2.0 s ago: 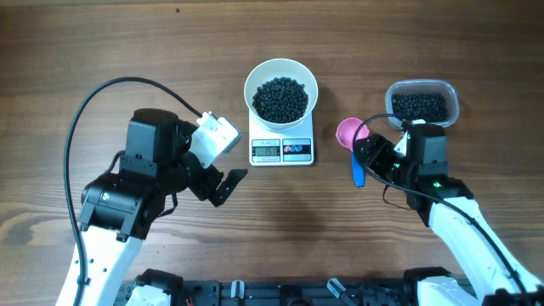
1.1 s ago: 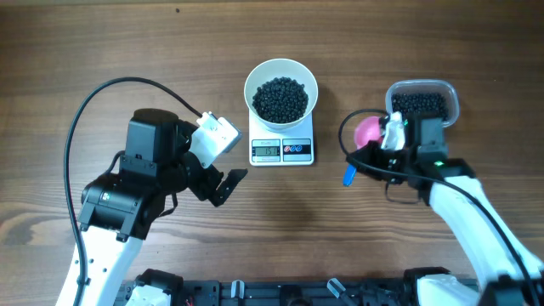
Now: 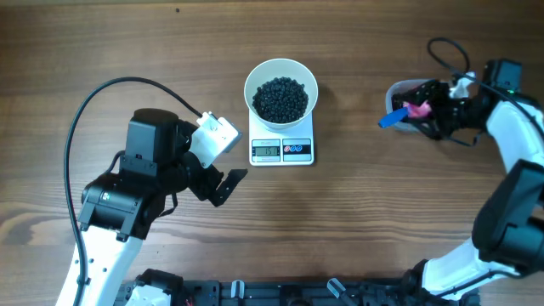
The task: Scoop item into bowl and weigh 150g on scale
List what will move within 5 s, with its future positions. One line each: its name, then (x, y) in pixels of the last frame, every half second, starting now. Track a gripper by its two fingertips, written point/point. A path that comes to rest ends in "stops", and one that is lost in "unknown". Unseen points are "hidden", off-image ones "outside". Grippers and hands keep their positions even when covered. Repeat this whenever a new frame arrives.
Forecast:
pink scoop with blue handle: (409, 111) (412, 106) (413, 108) (414, 109) (416, 110) (417, 110) stops
robot's right gripper: (401, 97)/(411, 120) (375, 109)/(383, 155) (359, 120)/(362, 162) (385, 113)/(383, 136) (386, 124)/(385, 128) (388, 122)/(386, 147) (397, 122)/(396, 144) (402, 121)/(401, 138) (393, 113)/(391, 141) (394, 120)/(394, 134) (397, 122)/(396, 136)

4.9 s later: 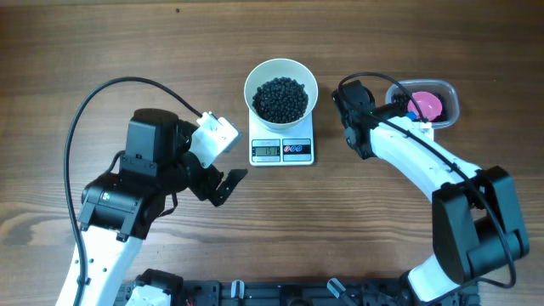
pink scoop with blue handle: (419, 111) (426, 114) (372, 54) (325, 70) (287, 83) (288, 85) (288, 87) (285, 88) (282, 88) (279, 92) (347, 89)
robot's right gripper: (397, 120)/(396, 141) (402, 131)/(402, 132) (372, 87)/(374, 87) (315, 86)/(316, 85) (311, 95)/(312, 94) (308, 100)/(309, 99) (308, 97)/(309, 97) (306, 102)/(307, 101) (305, 101)/(306, 101) (302, 105)/(303, 105) (358, 95)/(359, 95)

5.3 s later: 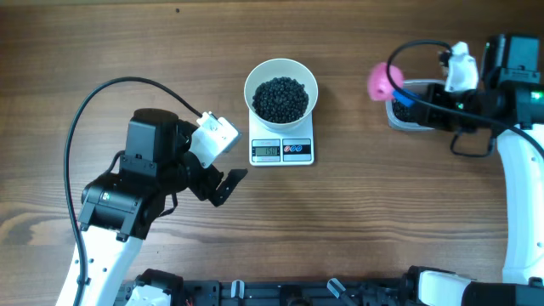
pink scoop with blue handle: (392, 87) hidden (382, 154) (367, 175) (371, 189) (378, 197) stops
robot's right gripper: (411, 108)/(412, 108) (456, 107)/(458, 106) (412, 147)/(414, 148) (369, 207)/(370, 208) (379, 186)/(400, 210) (411, 107)/(433, 141) (418, 101)/(438, 136) (427, 144)/(449, 169) (419, 150)/(456, 161) (392, 156)/(436, 156) (390, 156)/(435, 155)

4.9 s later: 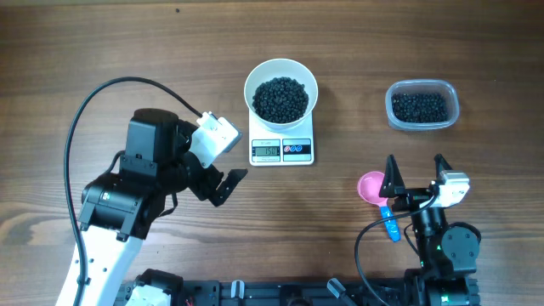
robot's left gripper: (212, 138)/(244, 173) (212, 138)/(244, 173) (212, 138)/(244, 173) (189, 165)/(230, 190) (129, 218)/(176, 212) (111, 207)/(157, 194) (105, 199)/(153, 195) (147, 162)/(188, 159) stops

